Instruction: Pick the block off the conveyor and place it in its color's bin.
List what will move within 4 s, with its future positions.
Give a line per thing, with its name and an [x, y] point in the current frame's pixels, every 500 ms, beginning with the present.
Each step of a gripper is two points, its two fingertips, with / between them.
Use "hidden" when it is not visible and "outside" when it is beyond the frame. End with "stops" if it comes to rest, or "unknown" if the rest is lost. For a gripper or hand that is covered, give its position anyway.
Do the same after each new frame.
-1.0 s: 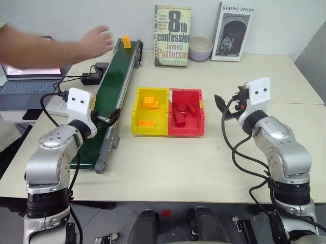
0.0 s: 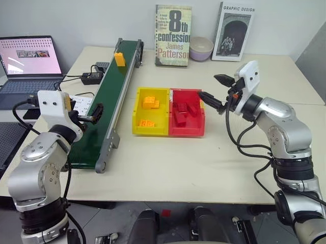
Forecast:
yellow toy block: [120, 59] [115, 71] [109, 84] [102, 100] [94, 117] [95, 119] [111, 99] [147, 102] [147, 108]
left gripper: [71, 100]/[101, 104] [77, 103]/[107, 107] [81, 106]/[111, 110] [84, 107]/[112, 111] [84, 113]/[109, 116] [91, 112]/[109, 115] [113, 93]/[128, 99] [149, 95]/[157, 103] [142, 89]/[156, 103]
right gripper: [198, 93]/[214, 76] [186, 105]/[199, 84] [182, 113]/[193, 89] [182, 116]/[192, 92] [184, 119]/[193, 94] [187, 123]/[194, 98] [187, 125]/[195, 99] [187, 123]/[201, 99] [190, 122]/[204, 99]

